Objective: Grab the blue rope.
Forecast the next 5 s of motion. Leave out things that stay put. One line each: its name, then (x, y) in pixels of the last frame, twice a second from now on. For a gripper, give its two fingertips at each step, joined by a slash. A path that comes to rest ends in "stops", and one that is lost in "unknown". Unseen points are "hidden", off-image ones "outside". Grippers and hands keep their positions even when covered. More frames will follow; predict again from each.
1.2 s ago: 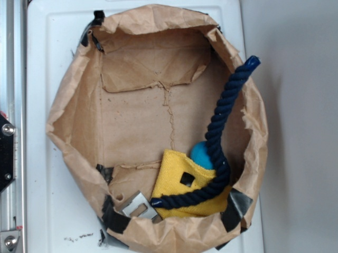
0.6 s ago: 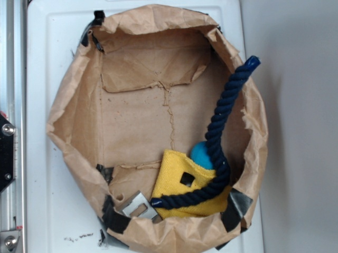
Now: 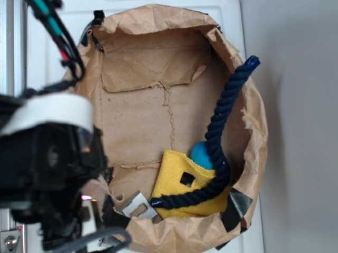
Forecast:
dark blue rope: (213, 143) (213, 143) (213, 143) (213, 143) (213, 143) (213, 143) (215, 143) (215, 142) (204, 141) (201, 141) (199, 140)
black robot gripper: (95, 213)/(90, 155) (148, 193)/(141, 133) (180, 159)/(174, 102) (195, 144)/(188, 90) (187, 145)/(175, 94) (190, 150)/(172, 101) (209, 152)/(188, 106) (223, 149)/(200, 109) (220, 150)/(200, 112) (210, 153)/(197, 109) (195, 153)/(190, 105)

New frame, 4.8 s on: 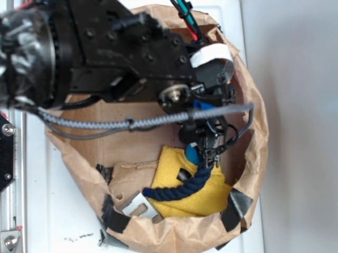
dark blue rope: (200, 140) (198, 140) (198, 140) (198, 140) (198, 140) (198, 140) (200, 140) (200, 140) (197, 134) (191, 119) (184, 95)
black robot gripper: (203, 153)/(194, 105) (181, 153)/(184, 105) (172, 172)/(179, 123) (175, 186)/(179, 134) (186, 192)/(182, 138) (188, 200)/(182, 145) (185, 208)/(178, 153) (195, 198)/(187, 163) (199, 180)/(195, 163) (193, 159)/(191, 144) (178, 129)/(177, 113)

